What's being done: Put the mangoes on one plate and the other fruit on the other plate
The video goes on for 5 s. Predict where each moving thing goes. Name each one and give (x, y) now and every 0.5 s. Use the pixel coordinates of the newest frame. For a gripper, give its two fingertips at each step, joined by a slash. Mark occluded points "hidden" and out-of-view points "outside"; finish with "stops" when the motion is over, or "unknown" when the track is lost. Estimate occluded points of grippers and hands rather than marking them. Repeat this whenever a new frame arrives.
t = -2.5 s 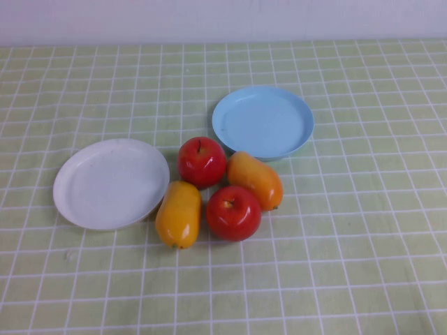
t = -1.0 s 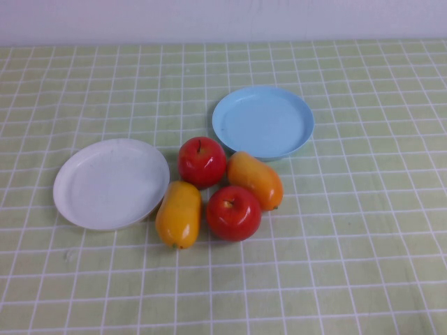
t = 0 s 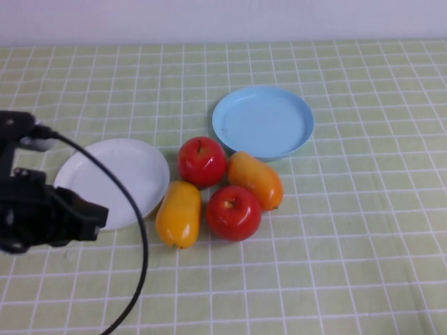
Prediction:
red apple: (233, 213) (233, 213) (233, 213) (234, 214) (236, 212) (235, 206) (209, 184) (106, 180) (78, 183) (74, 183) (72, 178)
robot's left gripper: (97, 219)/(97, 219) (204, 217)/(204, 217) (212, 185)/(240, 219) (222, 187)/(249, 221) (224, 192)/(250, 225) (232, 191)/(248, 210) (213, 175)/(229, 196) (78, 155)/(102, 165) (74, 169)/(112, 184) (111, 112)/(153, 129) (184, 140)/(218, 163)

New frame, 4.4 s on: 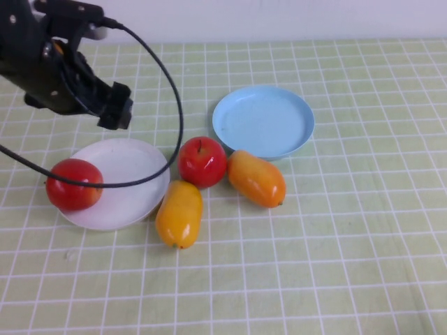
red apple: (74, 184) (72, 180) (73, 171) (78, 165) stops
red apple: (202, 163) (202, 163) (202, 163) (201, 161) (173, 162) (145, 163) (130, 170) (133, 184) (131, 190) stops
robot's left gripper: (80, 108)/(125, 122) (182, 142)/(216, 165) (189, 138)/(223, 160) (185, 148)/(218, 168) (189, 148)/(217, 166) (161, 115)/(192, 135) (112, 157)/(145, 172) (104, 151)/(143, 168) (72, 131)/(78, 133) outside outside

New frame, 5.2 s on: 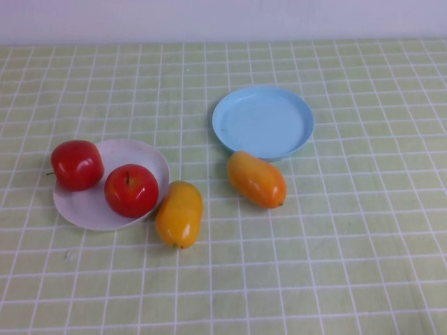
orange mango: (256, 179) (256, 179) (256, 179) (256, 179) (256, 179) (256, 179) (256, 179) (256, 179) (255, 179) (247, 171) (235, 125)
robot's right gripper: outside outside outside outside outside outside (433, 244)/(433, 244) (260, 174)/(283, 155) (232, 181)/(259, 156) (238, 197)/(261, 175) (221, 113)/(251, 97)

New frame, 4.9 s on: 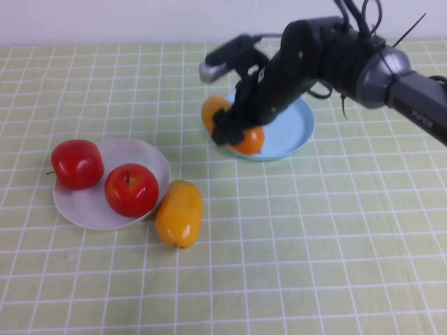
orange mango: (233, 125) (246, 127) (250, 127) (248, 127) (246, 126) hidden hidden hidden hidden (246, 127) (248, 128)
yellow mango: (179, 214) (179, 214) (179, 214) (179, 214) (180, 213) (186, 212) (193, 211) (203, 202) (244, 159) (286, 117) (291, 83)
robot's right gripper: (219, 138)/(247, 120) (236, 128)/(265, 117) (238, 91)/(276, 79) (166, 154)/(207, 144) (162, 212)/(205, 200) (162, 220)/(204, 211) (169, 225)/(208, 215) (176, 216)/(211, 205) (262, 107)/(295, 100) (276, 122)/(308, 114) (268, 92)/(301, 84)

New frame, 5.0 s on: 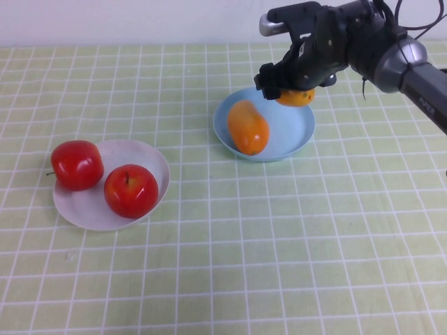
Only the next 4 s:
yellow mango: (291, 83) (285, 118) (278, 115) stops
robot's right gripper: (268, 92)/(301, 84) (263, 105)/(297, 97) (266, 103)/(301, 96) (307, 113)/(308, 113) (423, 171)/(423, 171) outside outside outside outside

